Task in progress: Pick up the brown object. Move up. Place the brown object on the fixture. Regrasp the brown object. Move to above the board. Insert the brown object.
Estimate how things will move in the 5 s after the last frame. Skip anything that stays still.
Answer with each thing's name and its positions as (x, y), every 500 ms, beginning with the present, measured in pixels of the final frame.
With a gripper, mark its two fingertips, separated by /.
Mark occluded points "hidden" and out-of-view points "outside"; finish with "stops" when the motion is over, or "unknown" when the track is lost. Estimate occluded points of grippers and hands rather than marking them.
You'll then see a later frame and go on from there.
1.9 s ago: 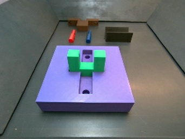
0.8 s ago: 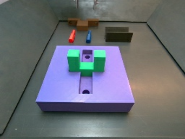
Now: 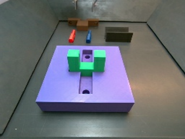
gripper: (92, 11)/(76, 9) (92, 12)/(76, 10) (91, 14)/(76, 12) (91, 17)/(76, 15) (91, 24)/(76, 22) (91, 28)/(76, 27) (90, 29)/(76, 27) (86, 29)/(79, 28) (87, 27)/(80, 27) (86, 28)/(79, 27) (86, 25)/(79, 24)

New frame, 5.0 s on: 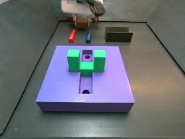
brown T-shaped block: (83, 21) (82, 15) (83, 14) (89, 12) (94, 11) (98, 9) (102, 7) (107, 13) (113, 18) (117, 21) (116, 25)
gripper: (86, 25)/(79, 24) (85, 19)/(78, 18) (86, 18)/(79, 18) (92, 15)/(85, 14) (96, 11)/(89, 11) (102, 3)/(94, 3) (105, 2)/(97, 2) (112, 11)/(103, 11) (118, 19)/(110, 18) (124, 19)/(115, 20) (122, 27)/(114, 27)

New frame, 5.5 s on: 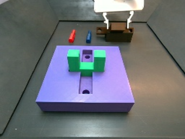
gripper: (125, 28)/(110, 29) (133, 21)/(113, 22) (135, 14)/(115, 15) (136, 13)/(115, 14) (133, 14)/(113, 11) (133, 19)/(113, 17) (131, 24)/(112, 23) (129, 27)/(110, 26) (128, 29)/(110, 29) (128, 30)/(110, 29) (122, 29)/(114, 29)

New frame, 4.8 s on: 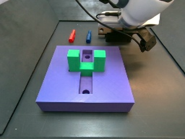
brown T-shaped block: (118, 29) (119, 28) (119, 27) (120, 23) (123, 5) hidden hidden hidden hidden hidden (116, 0)
gripper: (124, 29)/(113, 29) (123, 28)/(115, 27) (124, 27)/(116, 27) (123, 28)/(115, 27) (130, 2)/(120, 2) outside outside outside outside outside outside

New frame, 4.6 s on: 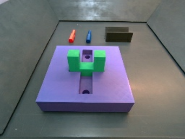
brown T-shaped block: hidden (116, 0) (98, 2) (98, 11) (98, 21) (97, 31) (91, 40) (84, 49) (83, 54) (85, 60) (84, 64)
gripper: outside outside outside outside (98, 2)/outside (98, 15)/(96, 10) (92, 25)/(92, 18) (85, 37)/(86, 29) (84, 42)/(85, 34) (86, 49)/(87, 41) (85, 54)/(86, 46)

